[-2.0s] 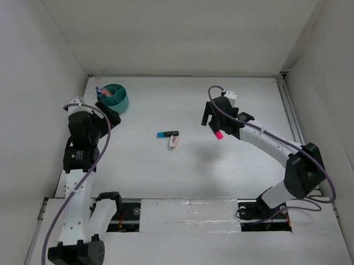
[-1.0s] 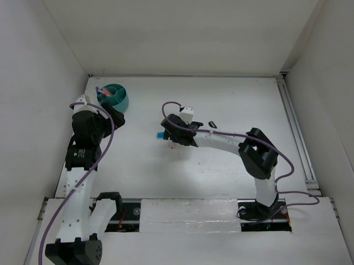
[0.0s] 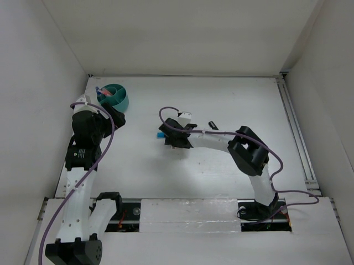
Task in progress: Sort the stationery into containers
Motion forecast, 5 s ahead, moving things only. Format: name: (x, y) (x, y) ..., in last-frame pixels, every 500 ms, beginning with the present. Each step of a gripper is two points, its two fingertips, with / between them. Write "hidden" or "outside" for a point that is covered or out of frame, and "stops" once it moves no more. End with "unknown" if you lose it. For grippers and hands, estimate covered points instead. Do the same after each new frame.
pink and white mini stapler: (174, 142) hidden hidden hidden hidden hidden (150, 134) (147, 135) (145, 133) (145, 132) (143, 129)
robot's left gripper: (104, 125)/(122, 114) (104, 125)/(122, 114) (104, 125)/(122, 114) (104, 125)/(122, 114) (105, 124)/(123, 114) (117, 126)/(134, 118) (132, 127)/(146, 124) (139, 128)/(149, 126) (141, 128)/(146, 127) (141, 127)/(144, 127) (139, 125)/(142, 124)
robot's right gripper: (171, 141)/(184, 143) (169, 143)/(181, 145) (169, 144)/(180, 145) (171, 144)/(178, 145) (172, 145)/(178, 145) (168, 146)/(174, 143) (151, 139)/(157, 135) (141, 142)/(147, 137) (141, 138)/(148, 133) (141, 137)/(148, 132) (138, 139)/(150, 130)

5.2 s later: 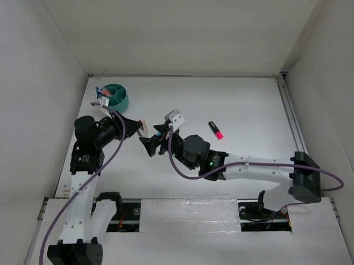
pink and white mini stapler: (142, 128) (120, 110) (105, 98) hidden hidden hidden hidden hidden hidden hidden hidden
robot's left gripper: (137, 123)/(140, 122) (111, 105)/(114, 102) (92, 91)/(95, 86) (93, 94)/(95, 90) (95, 92)/(96, 88) (99, 97)/(100, 93) (101, 100)/(102, 96) (103, 102)/(104, 97) (104, 105)/(107, 96) (97, 102)/(102, 82) (98, 120)/(110, 103)
robot's right gripper: (139, 137)/(153, 126) (159, 142)/(175, 133) (171, 153)/(185, 145) (170, 160)/(184, 151) (171, 163)/(185, 153) (172, 163)/(186, 154) (173, 164)/(187, 155) (174, 165)/(188, 155) (174, 164)/(188, 155) (171, 158)/(188, 150) (173, 149)/(186, 136)

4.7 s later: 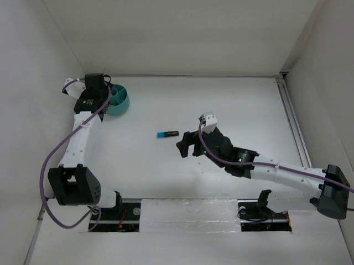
black highlighter with blue cap: (168, 134) (168, 134) (168, 134) (168, 134) (168, 134) (167, 134) (163, 136) (152, 139) (141, 130) (137, 121) (135, 123)
robot's left gripper: (96, 107)/(105, 87) (100, 121)/(116, 107) (92, 129)/(109, 114) (95, 129)/(111, 115) (95, 129)/(111, 115) (95, 129)/(111, 115) (98, 128)/(114, 115) (120, 123)/(135, 115) (128, 123)/(140, 117) (132, 121)/(138, 118) (134, 120)/(136, 119)
robot's right gripper: (176, 144)/(193, 138) (172, 148)/(183, 135) (172, 140)/(181, 128) (172, 135)/(180, 123) (171, 139)/(176, 128) (171, 137)/(173, 133) (176, 141)/(178, 138) (153, 144)/(157, 141) (140, 134)/(145, 132) (138, 129)/(142, 127) (136, 131)/(140, 129)

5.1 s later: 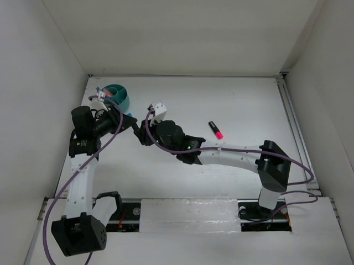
black highlighter with blue cap: (134, 124) (123, 107) hidden hidden hidden hidden hidden hidden (123, 94) hidden (123, 94)
robot's left gripper: (133, 120)/(135, 119) (122, 108)/(124, 107) (113, 63)/(115, 62) (115, 71)/(118, 70) (115, 81)/(117, 80) (115, 83)/(117, 82) (117, 83)/(119, 83) (116, 85)/(121, 84) (102, 65)/(121, 60) (109, 78)/(126, 76) (107, 112)/(125, 108)
robot's right gripper: (135, 131)/(139, 129) (128, 139)/(145, 131) (155, 157)/(171, 149) (176, 164)/(190, 155) (179, 167)/(192, 158) (183, 169)/(195, 160) (184, 169)/(197, 160) (185, 168)/(197, 159) (188, 154)/(205, 151) (218, 124)/(234, 131) (210, 110)/(216, 128)

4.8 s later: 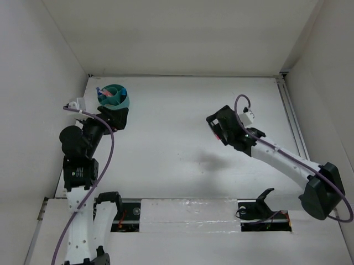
robot's right gripper: (209, 118)/(220, 132) (217, 115)/(217, 131) (217, 119)/(217, 134) (217, 128)/(218, 142) (217, 125)/(217, 139) (218, 124)/(218, 138) (220, 126)/(220, 139) (218, 129)/(218, 139) (218, 129)/(218, 138) (215, 127)/(215, 136) (210, 125)/(210, 134)

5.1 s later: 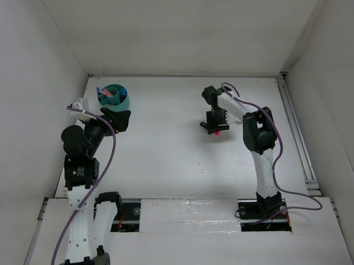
black highlighter with pink cap: (210, 128) (210, 128) (210, 129) (210, 129) (210, 131) (208, 131) (190, 123) (177, 118) (160, 102) (152, 110) (150, 127)
robot's left gripper: (111, 113)/(129, 110) (111, 113)/(129, 110) (111, 113)/(129, 110) (111, 113)/(129, 110) (112, 113)/(129, 110) (112, 113)/(129, 110) (114, 114)/(131, 110) (117, 114)/(134, 111) (129, 114)/(143, 117) (130, 114)/(144, 120) (128, 114)/(142, 115)
robot's right gripper: (209, 125)/(210, 134) (205, 124)/(206, 133) (208, 125)/(208, 134) (212, 127)/(212, 136) (213, 130)/(213, 137) (214, 131)/(214, 136) (197, 120)/(200, 124) (176, 119)/(181, 120) (157, 90)/(162, 90) (144, 108)/(149, 106) (152, 125)/(157, 121)

